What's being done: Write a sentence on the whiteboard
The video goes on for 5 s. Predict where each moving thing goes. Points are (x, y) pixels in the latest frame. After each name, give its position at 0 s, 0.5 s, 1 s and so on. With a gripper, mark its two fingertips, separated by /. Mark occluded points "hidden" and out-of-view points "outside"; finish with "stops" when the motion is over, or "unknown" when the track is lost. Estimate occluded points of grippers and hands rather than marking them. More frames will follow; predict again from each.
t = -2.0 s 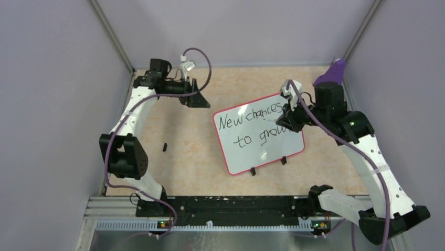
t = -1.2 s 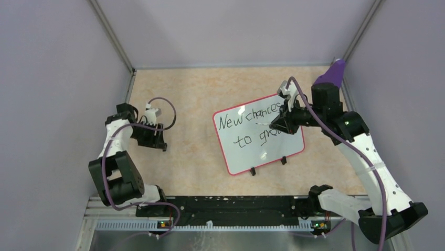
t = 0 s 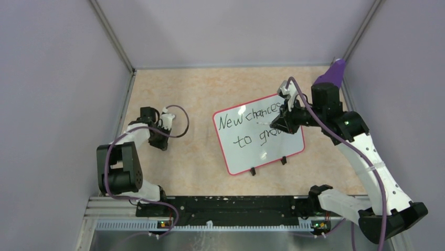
white marker pen: (271, 124) (268, 122) (262, 122) (256, 121) (255, 122) (254, 123) (255, 124) (255, 127) hidden hidden hidden
black marker cap: (165, 147) (164, 114) (196, 101) (222, 117) (232, 124) (233, 125) (234, 126) (236, 128) hidden hidden hidden
robot's left gripper: (164, 147)/(166, 148) (164, 115)/(164, 115) (193, 94)/(193, 94) (224, 122)/(224, 122) (230, 126)/(230, 126) (230, 126)/(230, 126) (231, 127)/(231, 127) (234, 129)/(234, 129) (238, 132)/(238, 132) (237, 133)/(237, 133) (246, 122)/(247, 135)
robot's right gripper: (271, 124)/(271, 123) (269, 122)/(269, 121) (262, 122)/(262, 121) (256, 120)/(256, 120) (254, 122)/(254, 121) (253, 124)/(254, 123) (253, 124)/(253, 124) (251, 127)/(251, 126) (250, 131)/(250, 130) stops

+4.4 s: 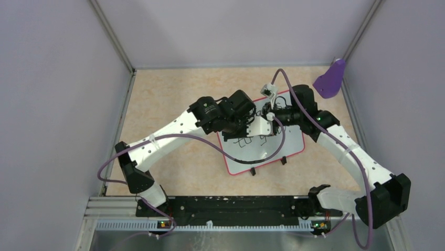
white marker pen: hidden hidden (250, 116) (250, 116) (250, 116) (250, 115) (250, 116) (247, 114) (233, 101) (200, 99) (180, 122)
black marker cap: hidden hidden (236, 117) (236, 117) (236, 116) (236, 116) (236, 116) (233, 115) (218, 105) (187, 104) (171, 125)
robot's left gripper: (237, 133)/(237, 133) (243, 126)/(243, 134) (216, 87)/(224, 106) (221, 107)/(223, 120) (227, 110)/(228, 121) (234, 115)/(234, 121) (236, 118)/(236, 119) (237, 120)/(237, 121) (230, 113)/(230, 114) (177, 95)/(178, 95) (172, 132)/(173, 132)
robot's right gripper: (248, 133)/(249, 132) (249, 132)/(249, 131) (252, 118)/(252, 118) (251, 114)/(251, 114) (250, 115)/(250, 114) (249, 116)/(248, 116) (247, 117)/(247, 116) (246, 118)/(246, 118) (247, 117)/(247, 115) (261, 105)/(263, 99) (268, 113)/(273, 105)

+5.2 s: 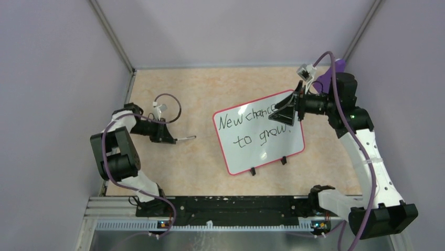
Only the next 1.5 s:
white marker pen: (183, 139) (185, 143) (188, 146) (188, 146)
black marker cap: (173, 140) (177, 150) (181, 155) (181, 155)
robot's left gripper: (174, 142)/(175, 142) (172, 146)/(175, 146) (168, 146)/(177, 146) (153, 110)/(169, 113)
robot's right gripper: (269, 115)/(274, 107) (269, 115)/(274, 107) (269, 117)/(274, 109) (290, 102)/(301, 94)

